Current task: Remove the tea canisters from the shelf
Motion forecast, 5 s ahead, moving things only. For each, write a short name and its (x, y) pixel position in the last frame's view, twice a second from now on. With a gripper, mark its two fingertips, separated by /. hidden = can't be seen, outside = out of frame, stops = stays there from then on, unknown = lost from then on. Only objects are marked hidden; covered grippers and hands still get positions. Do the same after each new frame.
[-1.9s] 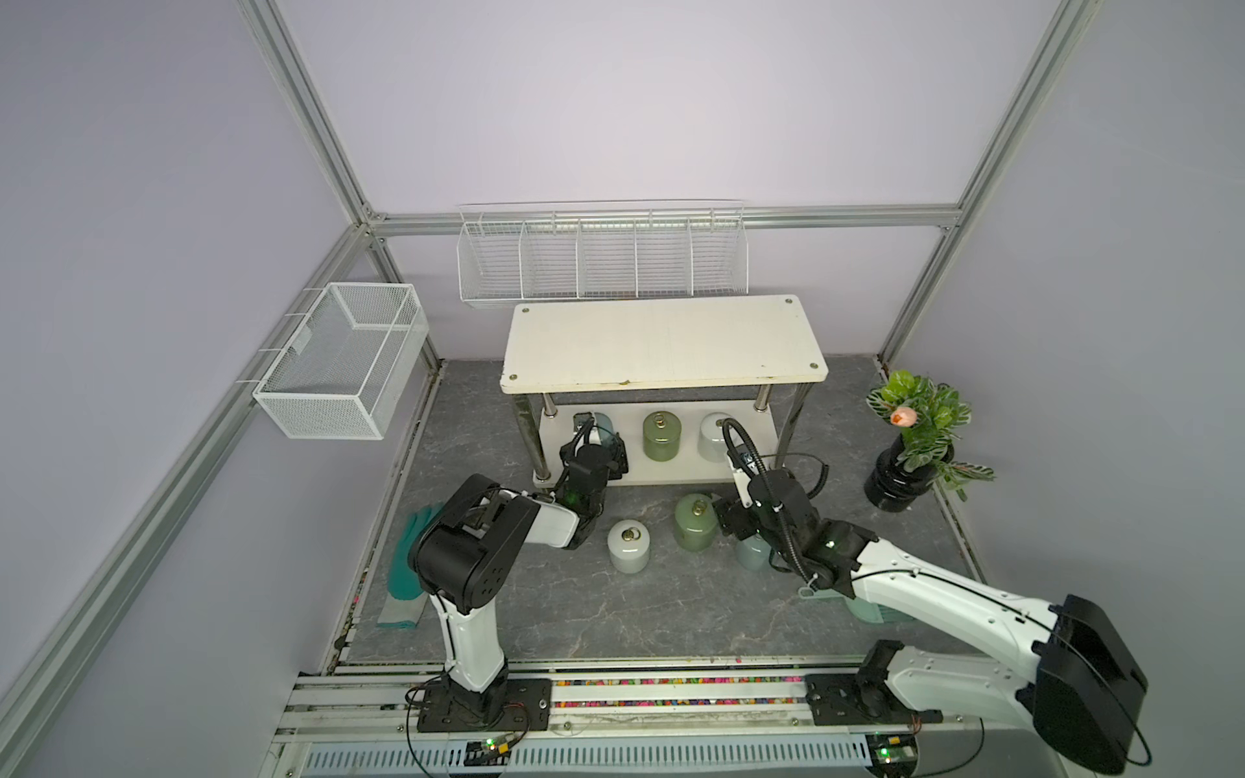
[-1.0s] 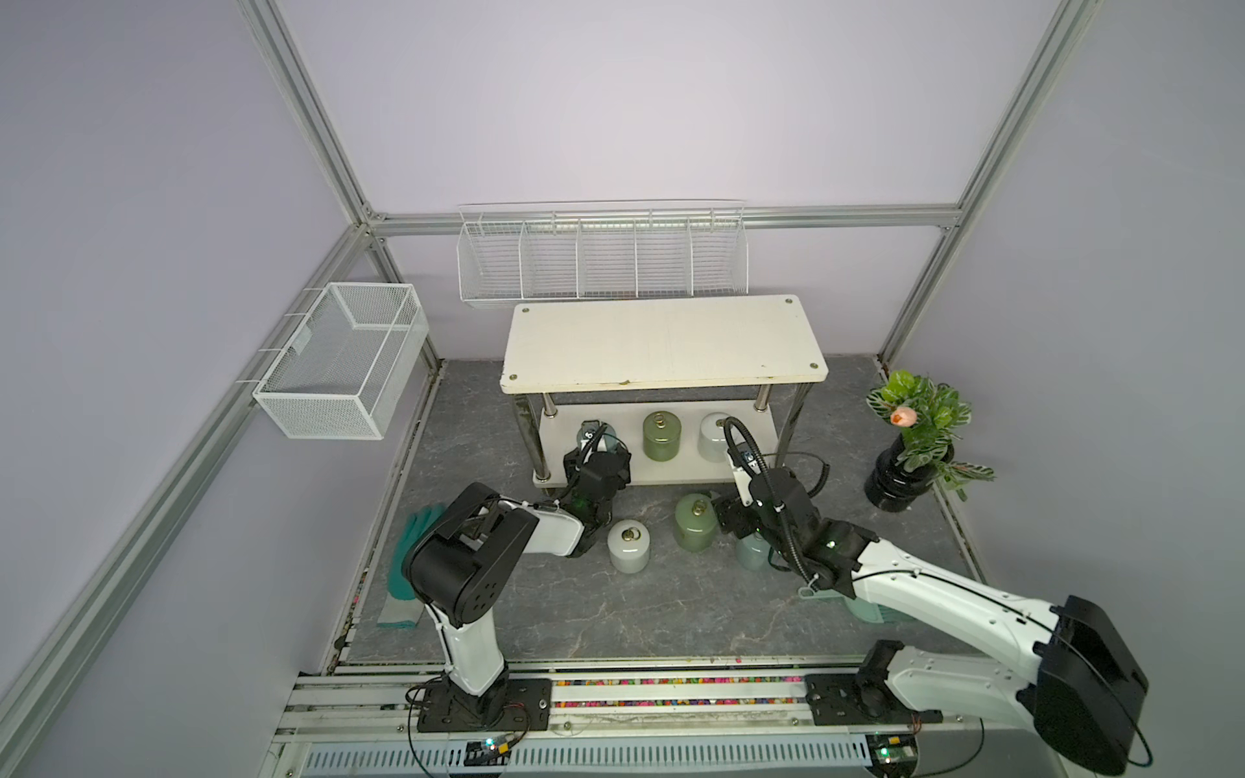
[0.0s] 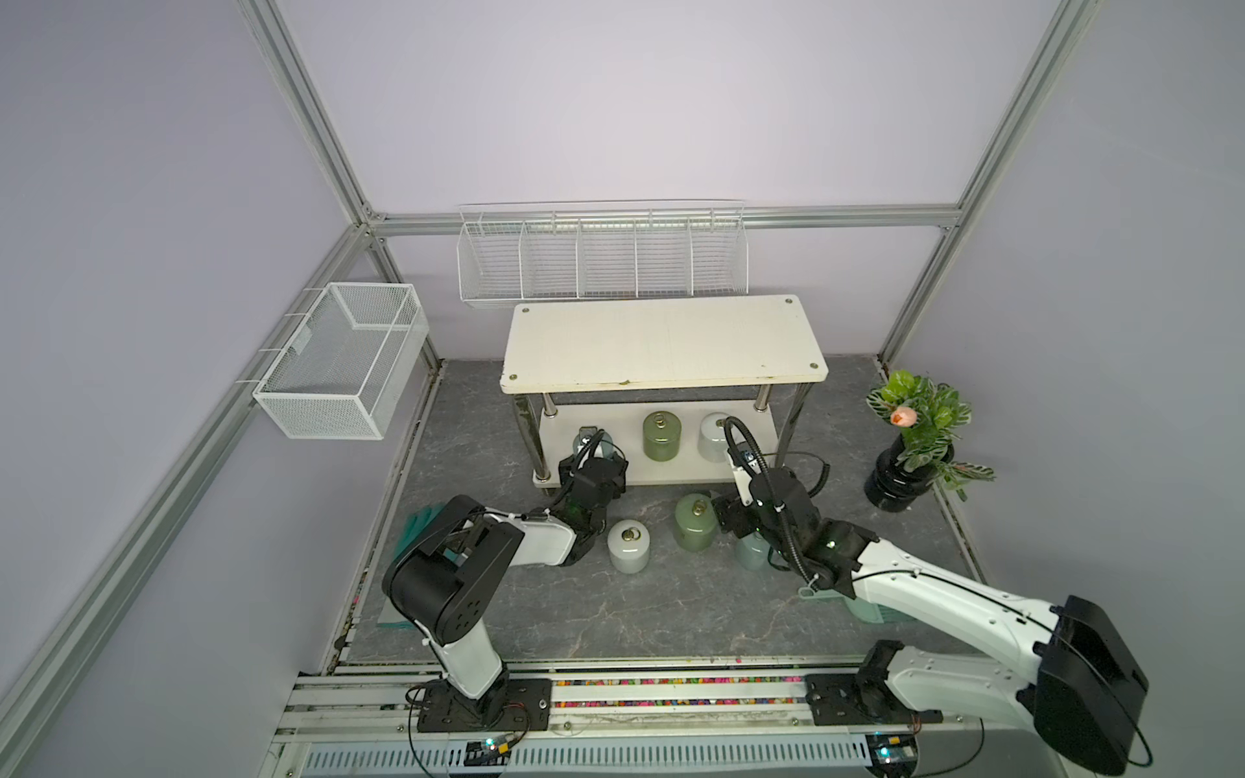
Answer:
blue tea canister: (595, 451) (595, 451) (595, 450) (592, 446) (584, 458) (577, 469) (568, 484) (564, 500) (567, 510) (567, 516) (567, 520)
robot's left gripper: (577, 456)/(615, 456) (577, 455)/(615, 456) (578, 453)/(616, 454) (575, 447)/(614, 447) (565, 457)/(605, 457) (557, 470)/(597, 470) (553, 489)/(592, 489) (545, 501)/(585, 499) (550, 517)/(590, 516) stops
robot's right gripper: (712, 490)/(754, 471) (712, 490)/(754, 471) (712, 490)/(754, 471) (712, 490)/(753, 471) (712, 491)/(753, 471) (711, 491)/(751, 472) (705, 488)/(746, 468) (695, 491)/(735, 469) stops

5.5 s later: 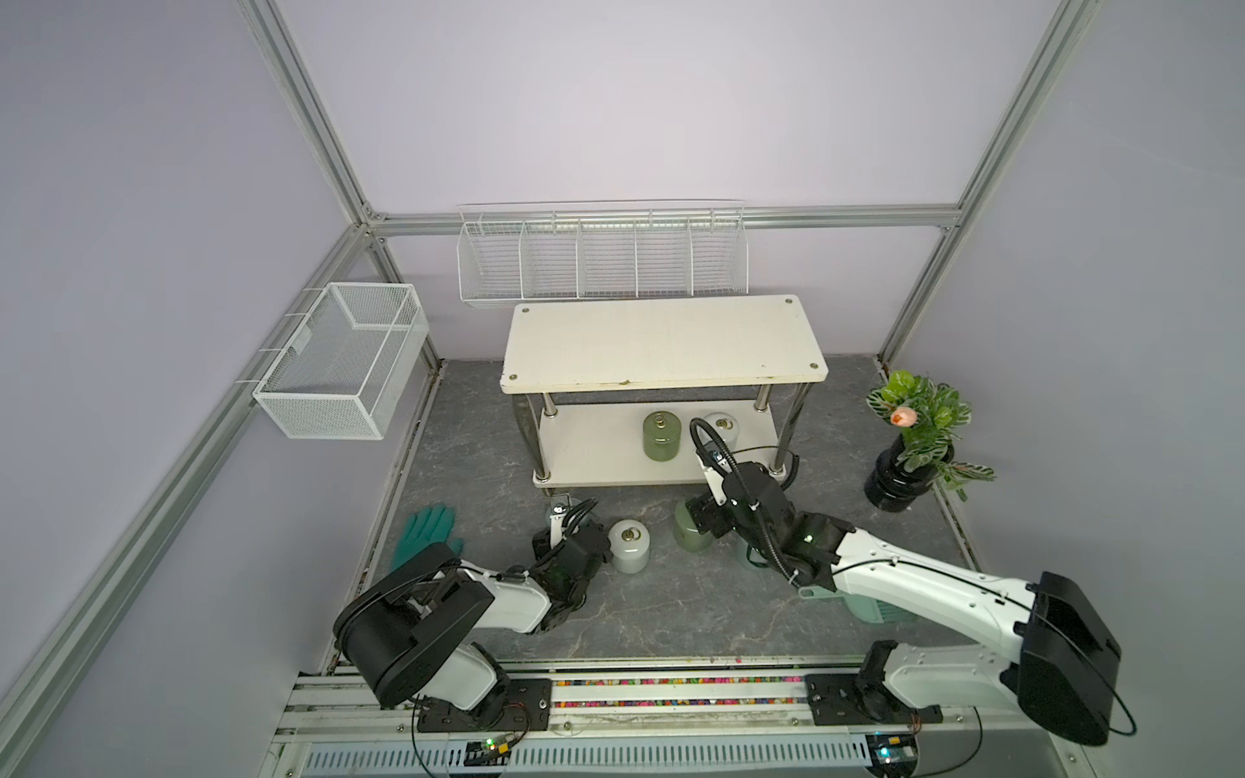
robot's left gripper: (550, 530)/(590, 524) (553, 537)/(594, 529) (551, 542)/(595, 532) (550, 544)/(599, 534) (548, 551)/(597, 543) (538, 550)/(590, 542) (540, 536)/(595, 529) (551, 519)/(607, 517) (593, 499)/(646, 508) (592, 471)/(642, 479) (618, 467)/(663, 479)
robot's right gripper: (686, 491)/(726, 467) (687, 490)/(727, 466) (687, 493)/(727, 468) (688, 493)/(729, 469) (689, 493)/(729, 469) (694, 492)/(735, 468) (706, 489)/(749, 466) stops

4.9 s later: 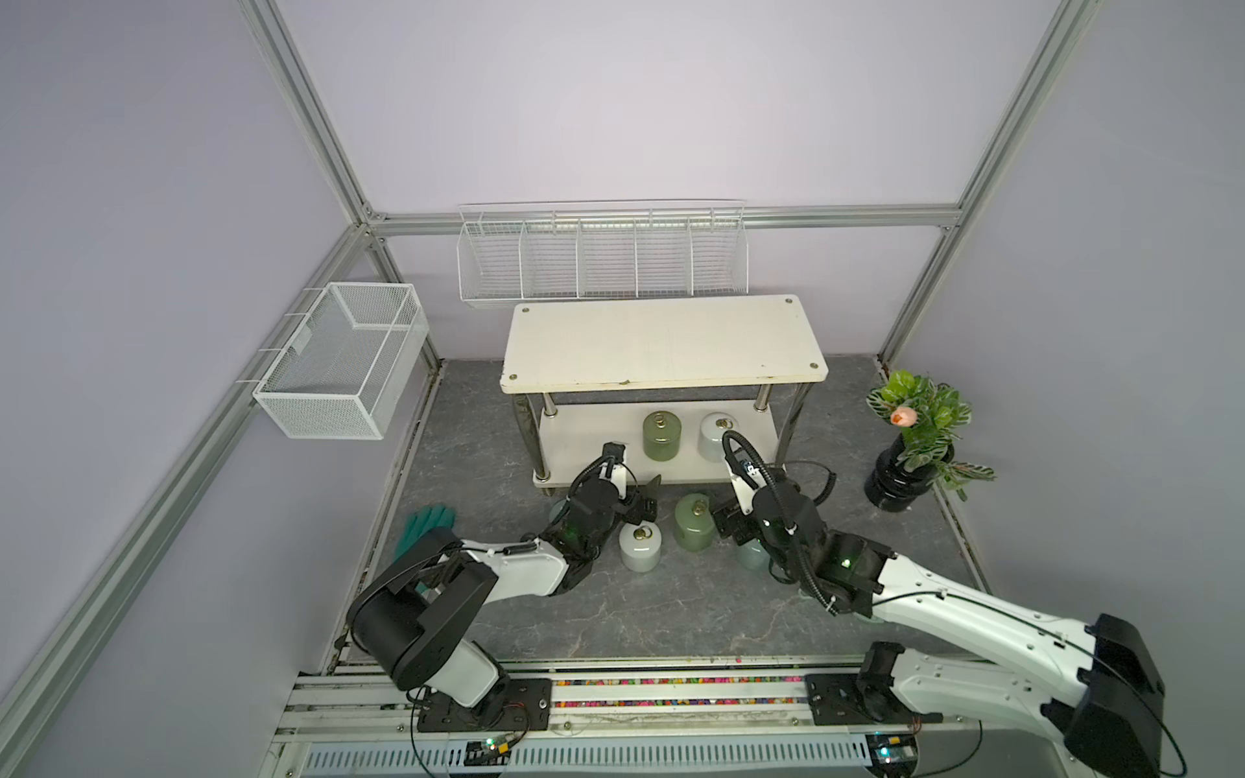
robot's left gripper: (613, 467)/(659, 479) (624, 457)/(667, 471) (632, 451)/(674, 466) (639, 442)/(680, 459) (646, 437)/(686, 452) (653, 430)/(693, 444) (655, 428)/(693, 440) (652, 430)/(690, 440) (650, 431)/(686, 439) stops

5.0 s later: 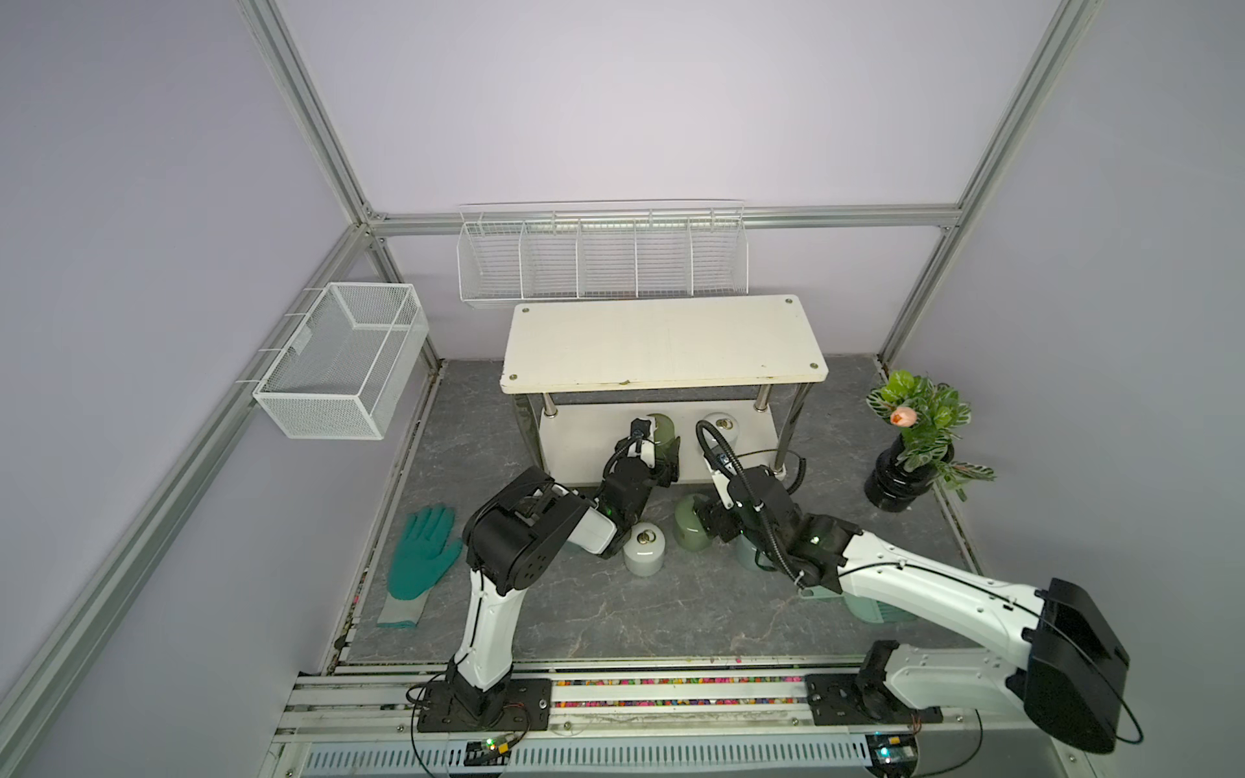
green tea canister: (656, 440) (651, 444) (648, 449) (645, 451) (643, 451) (635, 454) (614, 466) (598, 487) (592, 512) (593, 525) (607, 532)
robot's left gripper: (644, 435)/(679, 442) (638, 440)/(674, 447) (635, 443)/(670, 451) (632, 445)/(668, 454) (626, 449)/(663, 458) (622, 443)/(659, 452) (601, 455)/(641, 465) (582, 483)/(623, 492) (575, 504)/(617, 513) (576, 521)/(617, 530) (587, 526)/(626, 538)

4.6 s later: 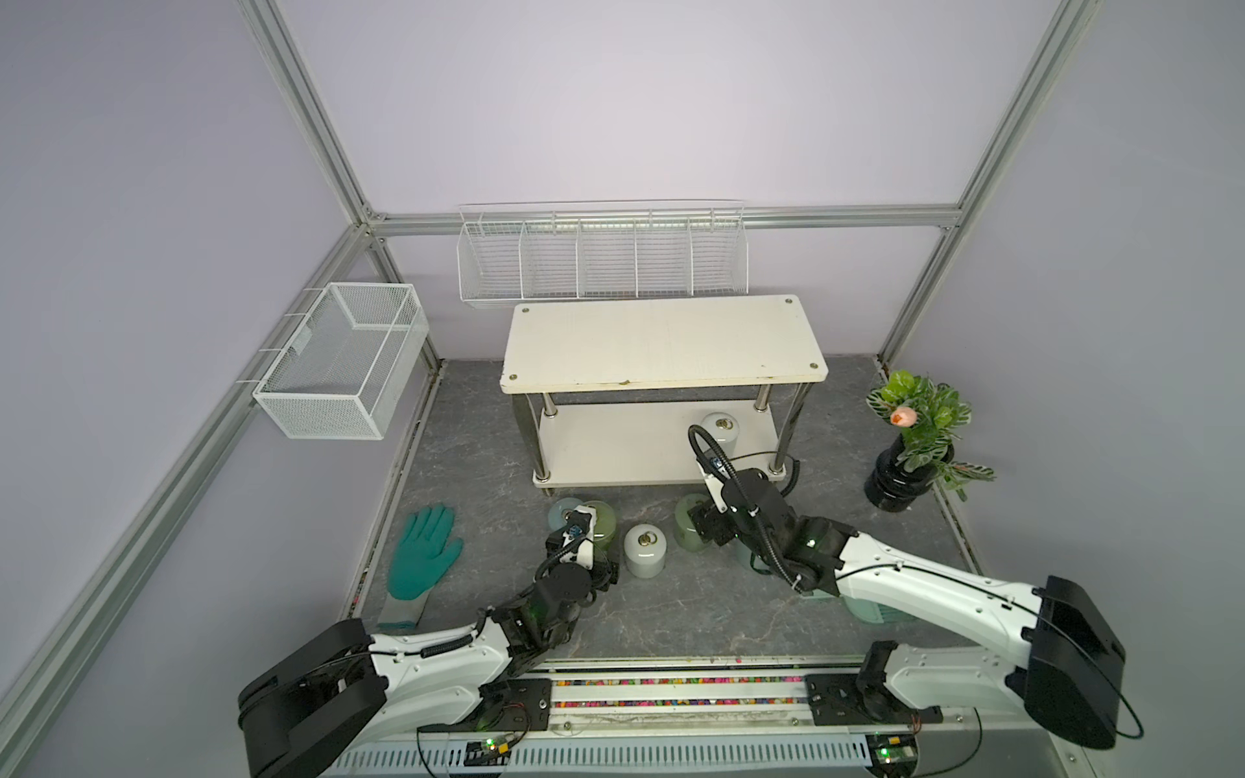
green tea canister: (593, 527) (610, 533) (624, 531) (628, 539) stops
white tea canister: (646, 550) (653, 553) (666, 555) (671, 556) (672, 556) (675, 556) (685, 561) stops
robot's left gripper: (577, 521)/(618, 531) (591, 525)/(630, 538) (607, 523)/(645, 538) (612, 534)/(648, 550) (611, 537)/(648, 552) (614, 536)/(651, 548) (622, 535)/(661, 545) (616, 539)/(660, 551) (608, 545)/(655, 559) (606, 561)/(653, 581) (605, 544)/(657, 563)

